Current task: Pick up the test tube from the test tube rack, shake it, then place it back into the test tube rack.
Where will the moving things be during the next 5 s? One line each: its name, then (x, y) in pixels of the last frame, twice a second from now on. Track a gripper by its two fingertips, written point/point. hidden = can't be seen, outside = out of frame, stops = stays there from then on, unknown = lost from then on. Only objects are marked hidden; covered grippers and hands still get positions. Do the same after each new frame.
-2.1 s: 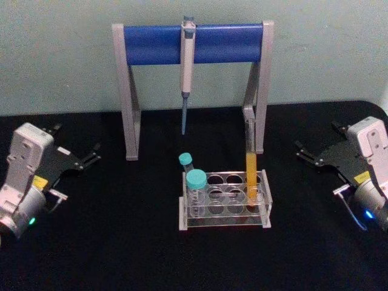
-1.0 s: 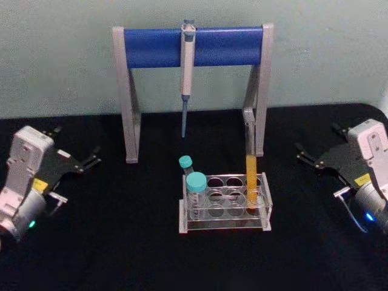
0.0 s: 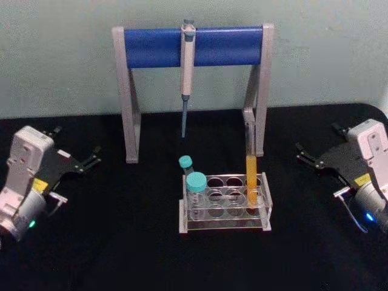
glass test tube with orange liquid: (251, 165) (251, 165) (251, 165) (251, 165) (251, 165) (251, 165) (251, 165) (251, 165) (255, 166) (254, 167) (257, 158)
robot's right gripper: (302, 148)/(336, 129) (301, 149)/(335, 130) (289, 167)/(322, 148) (262, 181)/(292, 160) (247, 174)/(275, 155) (239, 166)/(268, 149) (238, 165)/(267, 148) (242, 163)/(262, 151) (249, 159)/(256, 154) stops

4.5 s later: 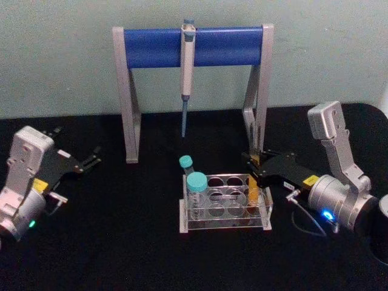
glass test tube with orange liquid: (254, 167) (257, 158) (260, 148) (257, 129) (243, 119) (236, 121) (232, 126) (229, 132) (247, 121) (261, 134) (246, 134)
robot's right gripper: (248, 159)/(255, 154) (249, 158)/(256, 154) (252, 148)/(259, 143) (253, 123)/(261, 118) (232, 116)/(239, 111) (245, 115)/(253, 110) (250, 135)/(258, 130) (222, 131)/(229, 125) (239, 116)/(246, 111) (258, 128)/(266, 123) (233, 141)/(240, 136)

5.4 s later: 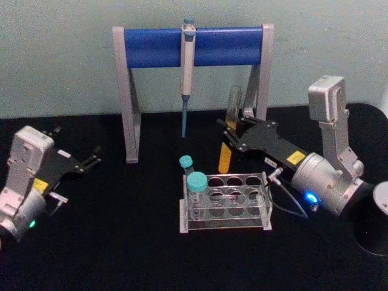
glass test tube with orange liquid: (230, 130) (256, 119) (266, 133) (241, 138) (233, 124) (243, 116) (246, 116) (249, 115) (254, 122) (259, 128) (262, 135)
robot's right gripper: (222, 125)/(230, 119) (249, 113)/(257, 109) (260, 130)/(268, 125) (230, 139)/(238, 134) (221, 121)/(229, 116) (241, 113)/(249, 108) (243, 112)/(251, 107) (242, 113)/(250, 108) (242, 114)/(250, 110) (250, 120)/(258, 115) (255, 132)/(263, 127)

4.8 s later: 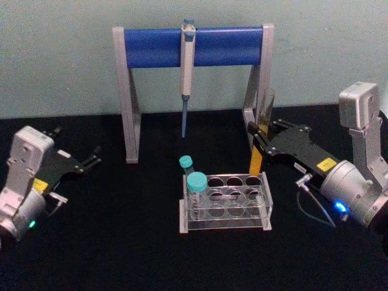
glass test tube with orange liquid: (262, 132) (261, 140) (262, 143) (262, 144) (260, 148) (257, 154) (256, 161) (256, 165) (256, 166) (255, 166) (253, 165)
robot's right gripper: (255, 128)/(263, 123) (255, 135)/(263, 130) (255, 139)/(263, 134) (255, 141)/(263, 137) (254, 145)/(262, 140) (251, 150)/(258, 146) (249, 157)/(257, 153) (250, 161)/(258, 157) (250, 162)/(258, 158) (248, 162)/(259, 156) (241, 166)/(266, 152)

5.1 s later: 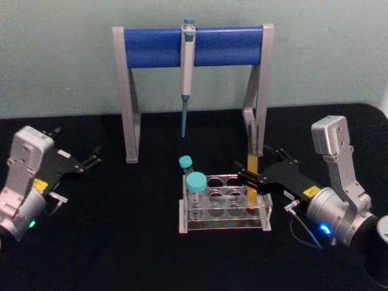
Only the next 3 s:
robot's right gripper: (240, 167)/(267, 152) (244, 171)/(275, 154) (270, 168)/(305, 151) (281, 177)/(316, 163) (280, 185)/(314, 172) stops

